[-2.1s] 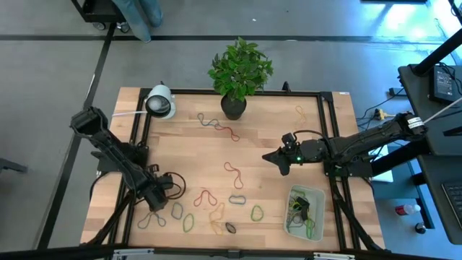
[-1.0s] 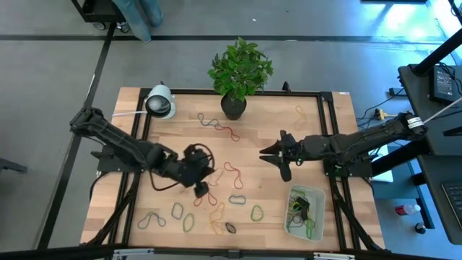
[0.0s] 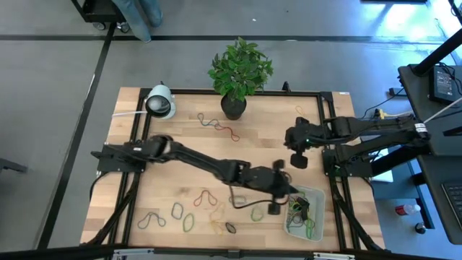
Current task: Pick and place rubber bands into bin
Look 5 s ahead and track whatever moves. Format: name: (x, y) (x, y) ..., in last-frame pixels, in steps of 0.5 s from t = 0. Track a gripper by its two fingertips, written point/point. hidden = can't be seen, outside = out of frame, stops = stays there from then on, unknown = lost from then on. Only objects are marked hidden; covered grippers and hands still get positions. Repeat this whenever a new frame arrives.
red rubber band: (295, 199) (296, 207) (297, 214) (296, 215) (296, 215) (296, 215) (296, 215) (296, 215) (296, 215) (296, 215) hidden
robot's left gripper: (298, 191)/(298, 191) (301, 200)/(301, 201) (293, 199)/(292, 205) (271, 191)/(271, 191) (234, 174)/(234, 174) (196, 152)/(196, 152) (182, 141)/(182, 141) (179, 137)/(179, 137) (179, 132)/(179, 132) (179, 130)/(179, 130) (183, 132)/(183, 132)
robot's right gripper: (284, 145)/(284, 145) (289, 145)/(289, 145) (290, 146)/(290, 146) (292, 144)/(292, 143) (292, 127)/(298, 124) (294, 115)/(304, 114) (293, 123)/(300, 123) (294, 126)/(294, 126) (300, 125)/(300, 125) (299, 144)/(299, 144) (305, 173)/(305, 173)

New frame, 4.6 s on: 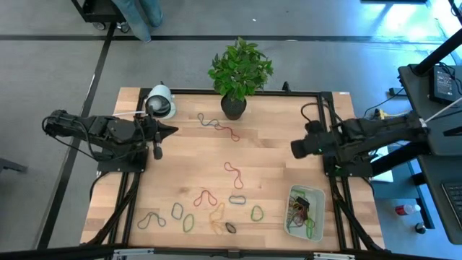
robot's left gripper: (179, 129)/(179, 129) (183, 133)/(183, 133) (184, 135)/(184, 135) (185, 135)/(185, 135) (185, 135)/(185, 136) (180, 141)/(180, 141) (172, 141)/(172, 141) (170, 140)/(170, 140) (170, 141)/(170, 141) (170, 145)/(170, 145) (188, 162)/(188, 162)
robot's right gripper: (298, 148)/(298, 148) (308, 183)/(308, 183) (309, 208)/(309, 208) (301, 218)/(304, 216) (301, 222)/(308, 217) (278, 213)/(281, 207) (251, 214)/(252, 207) (233, 208)/(234, 202) (235, 204)/(236, 200) (248, 207)/(248, 207) (290, 214)/(290, 214)

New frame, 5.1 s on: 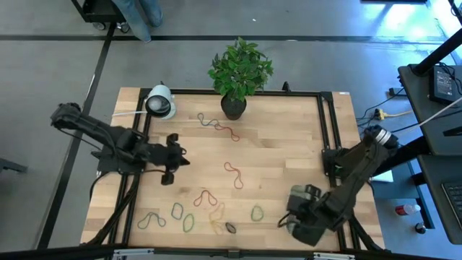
robot's left gripper: (190, 163)/(190, 164) (192, 165)/(192, 165) (191, 163)/(191, 163) (190, 166)/(190, 166) (183, 166)/(183, 166) (160, 181)/(161, 186) (156, 204)/(157, 210) (153, 213)/(155, 219) (154, 210)/(154, 211) (158, 209)/(158, 209) (186, 196)/(186, 197)
robot's right gripper: (297, 214)/(297, 214) (303, 212)/(304, 210) (304, 220)/(309, 209) (295, 192)/(297, 187) (281, 172)/(281, 172) (279, 164)/(279, 164) stops

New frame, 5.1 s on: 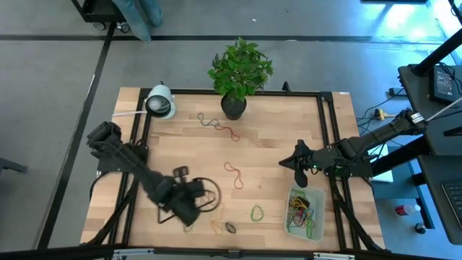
long teal rubber band: hidden (263, 203) (278, 211) (294, 218) (293, 221) stops
robot's left gripper: (195, 192)/(195, 193) (263, 197)/(263, 197) (300, 212)/(300, 212) (299, 212)/(298, 217) (295, 204)/(293, 212) (273, 184)/(273, 185) (238, 163)/(238, 163) (208, 146)/(208, 146) (201, 139)/(201, 139) stops
robot's right gripper: (279, 164)/(279, 164) (279, 164)/(279, 164) (279, 164)/(279, 164) (279, 164)/(279, 164) (279, 164)/(279, 164) (280, 164)/(280, 164) (277, 160)/(277, 160) (253, 143)/(254, 142) (233, 137)/(235, 135) (234, 139)/(238, 136) (239, 141)/(239, 141)

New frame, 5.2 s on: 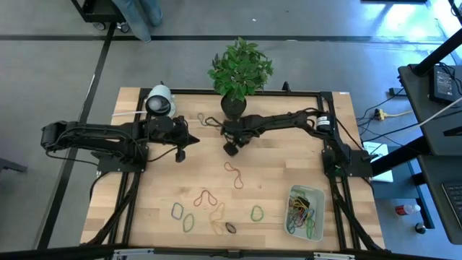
red rubber band: (228, 132) (247, 155) (270, 179) (305, 206) (311, 209) hidden hidden hidden (308, 207) stops
robot's left gripper: (200, 141)/(200, 141) (201, 140)/(201, 140) (202, 139)/(202, 139) (202, 140)/(202, 140) (202, 139)/(202, 139) (202, 139)/(202, 139) (202, 139)/(202, 139) (202, 150)/(202, 150) (190, 171)/(190, 172) (174, 191)/(177, 195) (172, 201)/(176, 205)
robot's right gripper: (239, 143)/(239, 143) (242, 149)/(242, 149) (282, 182)/(282, 182) (321, 207)/(321, 207) (321, 205)/(321, 205) (309, 200)/(311, 199) (308, 203)/(313, 200) (304, 192)/(304, 191) (298, 168)/(298, 168) (289, 172)/(289, 172) (288, 172)/(288, 172)

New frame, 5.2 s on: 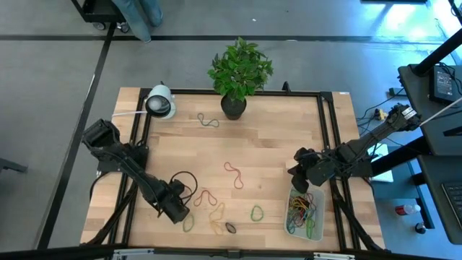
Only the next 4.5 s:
robot's left gripper: (171, 204)/(176, 208) (171, 205)/(172, 206) (184, 199)/(184, 199) (221, 185)/(221, 185) (277, 190)/(277, 190) (305, 215)/(305, 215) (300, 216)/(299, 221) (299, 213)/(296, 221) (292, 207)/(289, 216) (275, 199)/(275, 201)
robot's right gripper: (288, 172)/(288, 172) (288, 172)/(288, 172) (288, 172)/(288, 172) (288, 173)/(288, 172) (287, 173)/(287, 172) (288, 172)/(289, 172) (295, 167)/(296, 166) stops

